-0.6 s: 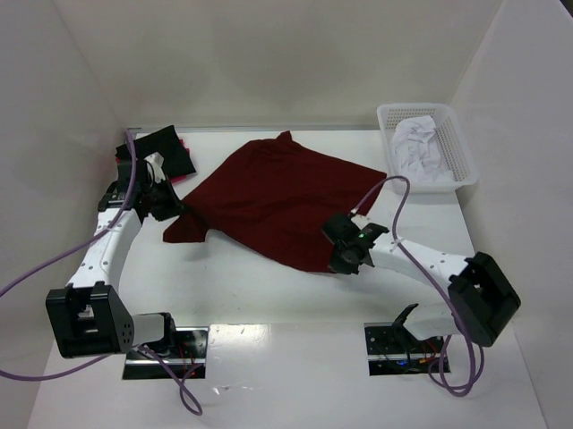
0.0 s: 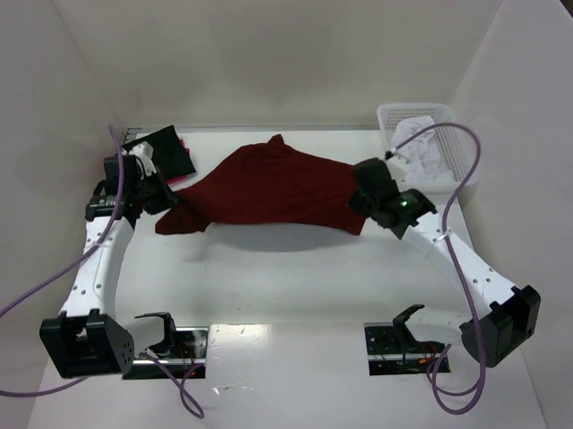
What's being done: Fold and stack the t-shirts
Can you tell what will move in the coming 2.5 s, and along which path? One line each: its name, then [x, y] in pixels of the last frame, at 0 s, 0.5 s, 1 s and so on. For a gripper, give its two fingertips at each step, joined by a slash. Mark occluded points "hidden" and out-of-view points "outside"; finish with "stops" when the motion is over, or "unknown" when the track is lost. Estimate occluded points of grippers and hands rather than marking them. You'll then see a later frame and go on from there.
dark red t-shirt: [267, 189] [238, 175] [260, 237] [275, 271] [269, 246] [269, 245]
robot's left gripper: [180, 199]/[180, 199] [126, 141]/[126, 141] [77, 220]/[77, 220] [176, 174]/[176, 174] [202, 178]/[204, 178] [181, 178]/[202, 167]
robot's right gripper: [354, 200]/[354, 200] [391, 131]/[391, 131] [475, 154]/[475, 154] [373, 166]/[373, 166] [351, 165]/[351, 165] [352, 151]/[352, 151]

